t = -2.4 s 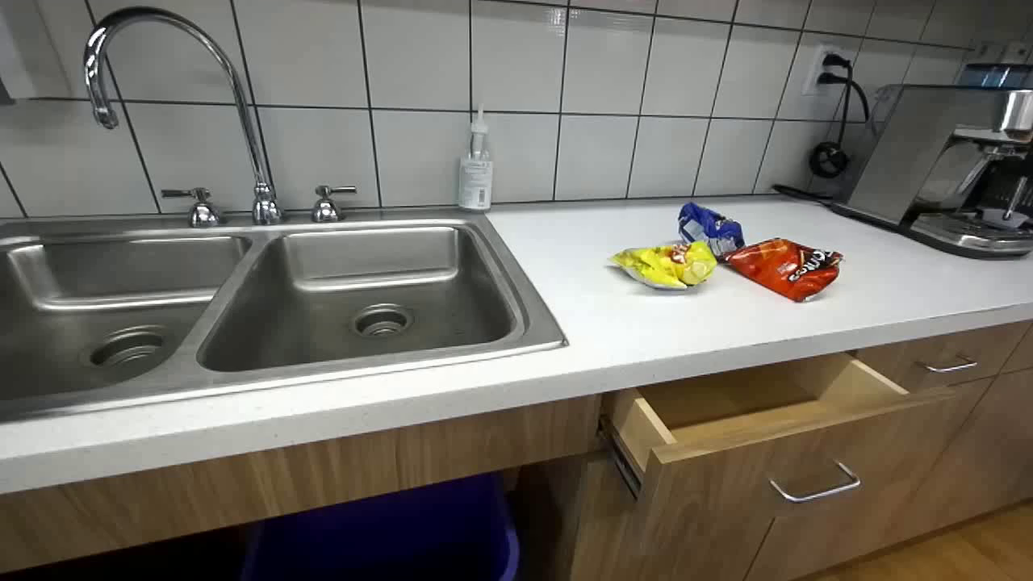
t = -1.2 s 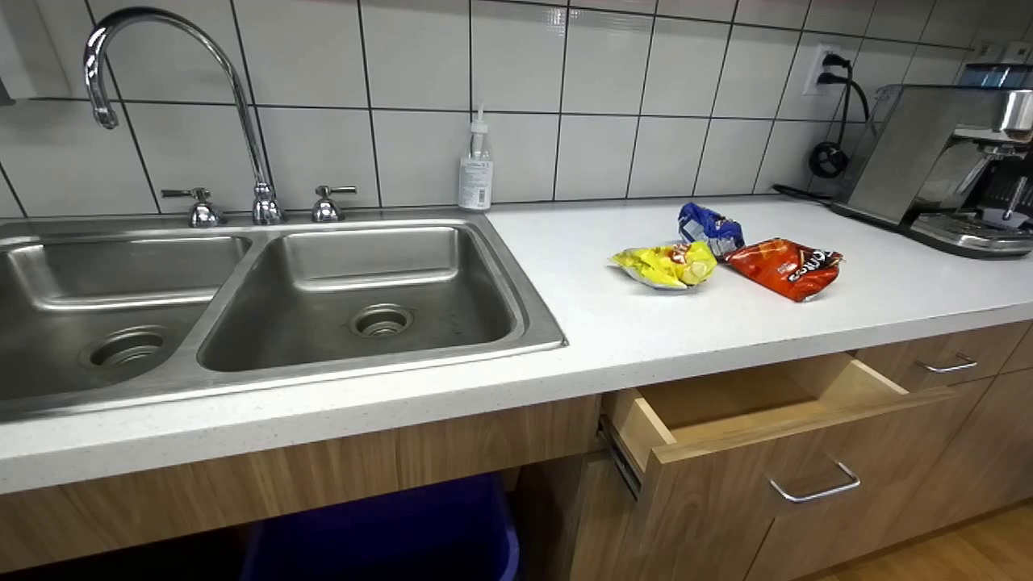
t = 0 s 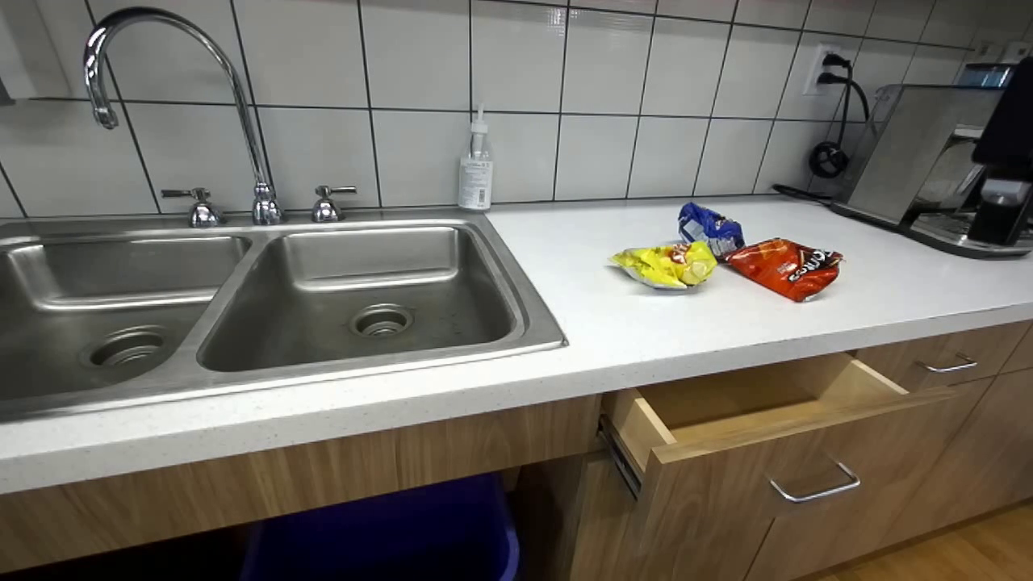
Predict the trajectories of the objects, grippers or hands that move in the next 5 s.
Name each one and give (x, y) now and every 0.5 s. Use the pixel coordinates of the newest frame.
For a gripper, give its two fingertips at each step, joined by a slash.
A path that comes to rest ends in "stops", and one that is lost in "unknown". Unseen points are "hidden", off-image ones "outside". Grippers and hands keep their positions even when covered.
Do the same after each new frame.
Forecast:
gripper: outside/(992, 243) outside/(991, 247) outside/(991, 247) outside/(975, 288) (971, 311)/(915, 325) (935, 327)/(881, 345) (925, 332)/(872, 350) (905, 339)/(856, 360) (863, 352)/(814, 372) (827, 363)/(779, 381) (806, 380)/(759, 398)

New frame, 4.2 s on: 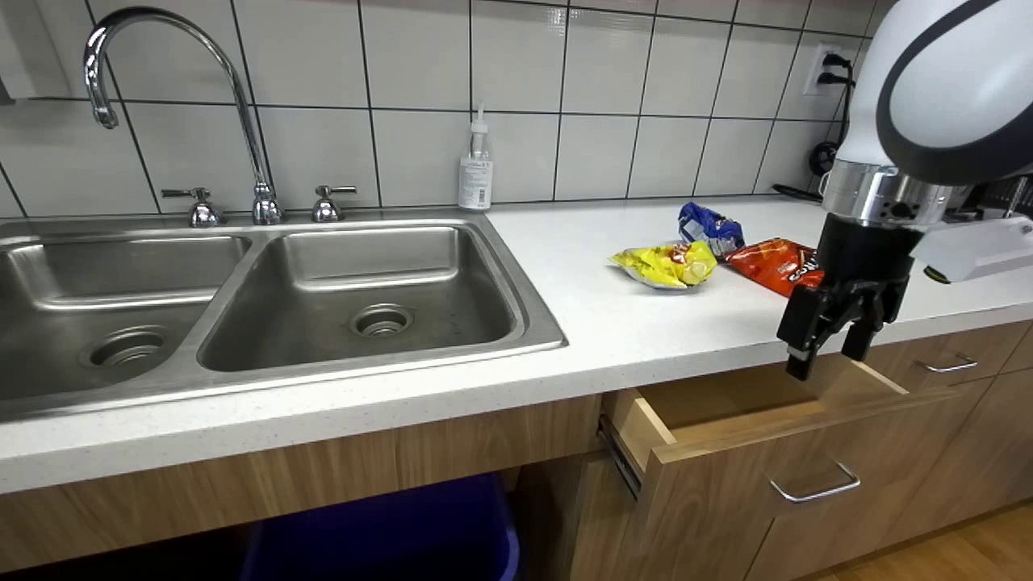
wooden drawer with metal handle: (746, 403) (746, 403) (746, 403) (746, 404) (749, 407) (753, 411) (772, 428) (793, 449) (805, 462) stops
gripper: (847, 357)/(799, 377) (817, 370)/(769, 386) (803, 385)/(756, 403) (800, 401)/(752, 416) (804, 407)/(755, 423) (814, 415)/(764, 431) (835, 432)/(784, 450) (864, 456)/(811, 477) (880, 465)/(827, 487) (887, 413)/(831, 432) (902, 332)/(843, 343)

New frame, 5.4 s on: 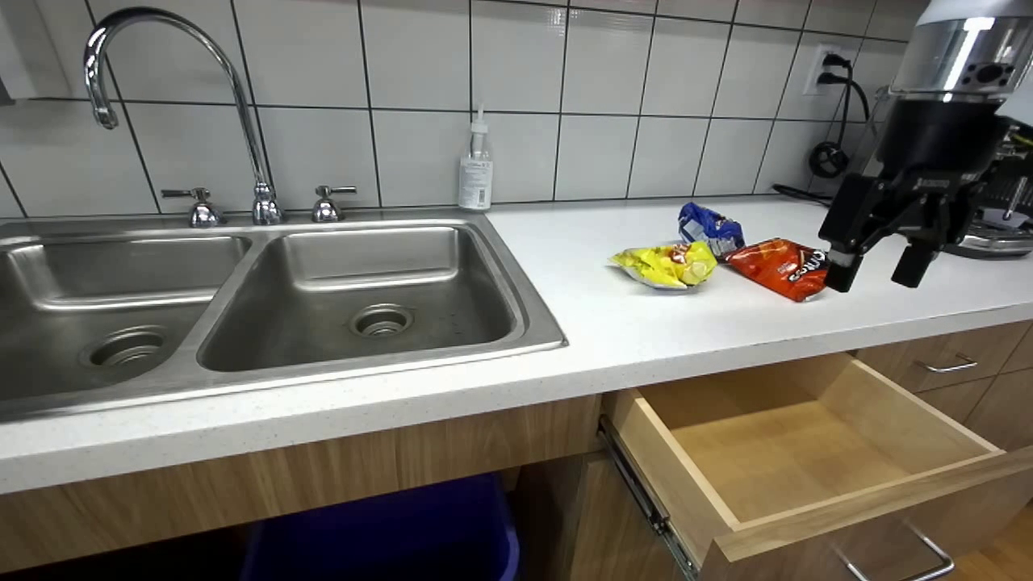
gripper: (898, 283)/(839, 290) (899, 290)/(840, 297) (899, 290)/(840, 297) (903, 274)/(845, 281) (899, 234)/(850, 240) (866, 220)/(822, 227) (849, 220)/(808, 229) (829, 234)/(790, 243) (823, 239)/(785, 249) (822, 242)/(786, 252) (811, 251)/(797, 255)

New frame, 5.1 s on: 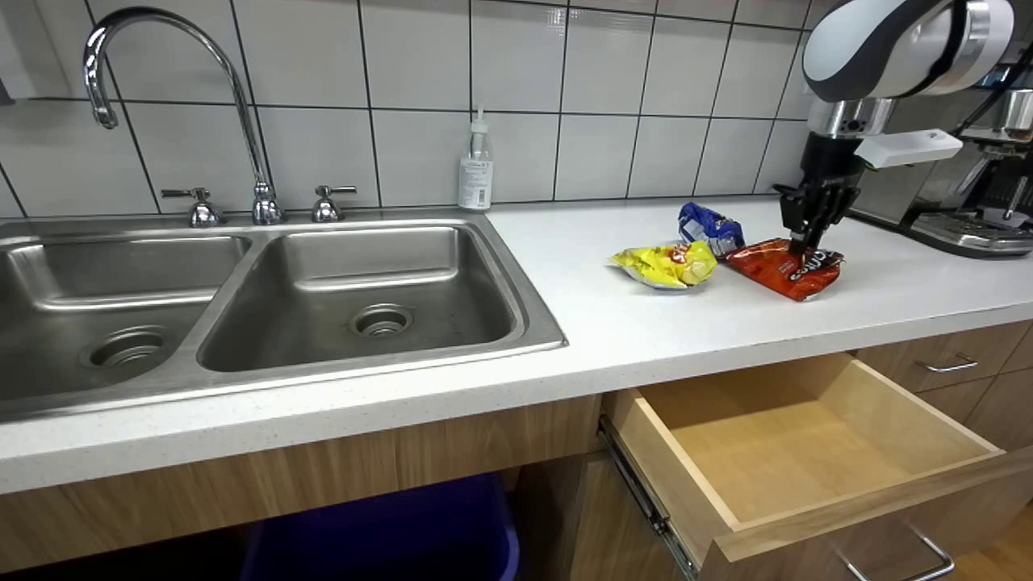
red Doritos chip bag: (788, 268) (791, 265) (796, 253) (807, 248) (825, 262) (846, 280) (873, 311) (896, 344) (889, 369) (875, 392) (862, 409)
gripper: (810, 251)/(798, 255) (804, 253)/(804, 253) (809, 238)/(809, 238) (823, 232)/(822, 232) (841, 245)/(841, 245) (861, 259)/(861, 259) (889, 288)/(889, 288) (915, 323)/(915, 323) (915, 348)/(915, 348) (892, 375)/(892, 375) (879, 383)/(879, 383)

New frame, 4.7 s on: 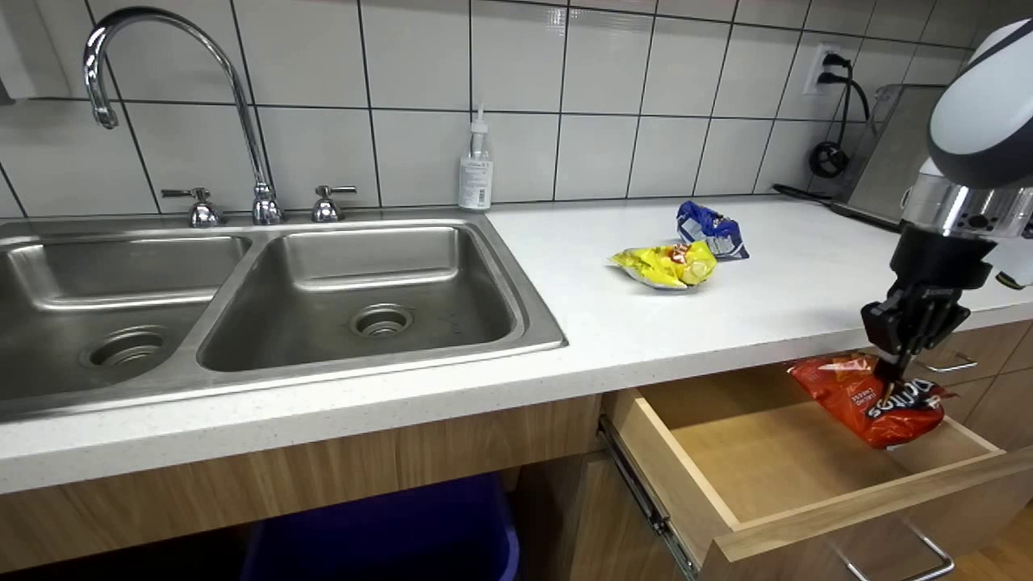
red Doritos chip bag: (870, 400) (858, 414) (846, 428) (836, 439) stops
gripper: (886, 380)/(886, 380) (879, 383)/(876, 384) (893, 374)/(859, 379) (902, 334)/(849, 341) (904, 283)/(849, 286) (906, 273)/(851, 275) (906, 273)/(851, 276) (897, 265)/(843, 267) (871, 234)/(819, 237) (842, 216)/(793, 219) (816, 199)/(771, 204)

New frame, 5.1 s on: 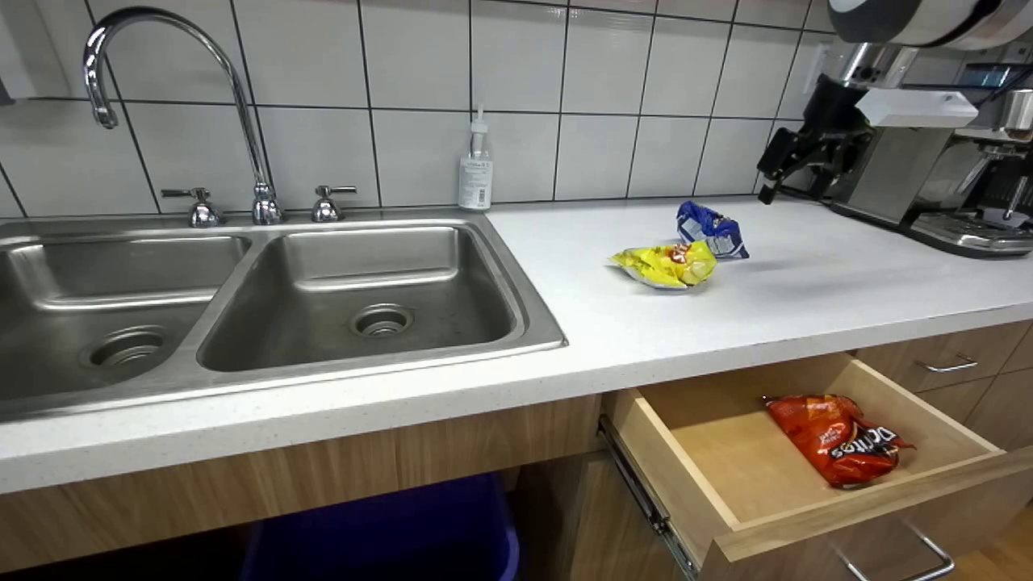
blue snack bag: (710, 231) (710, 231) (710, 231) (710, 231) (710, 231) (710, 231) (712, 229) (718, 228) (721, 228) (724, 222) (728, 207)
gripper: (812, 199)/(768, 204) (782, 204)/(742, 209) (766, 204)/(728, 212) (757, 211)/(720, 220) (751, 214)/(715, 223) (750, 212)/(715, 221) (750, 214)/(717, 223) (737, 222)/(725, 225) (733, 225)/(732, 225) (735, 221)/(734, 221) (739, 201)/(739, 201)

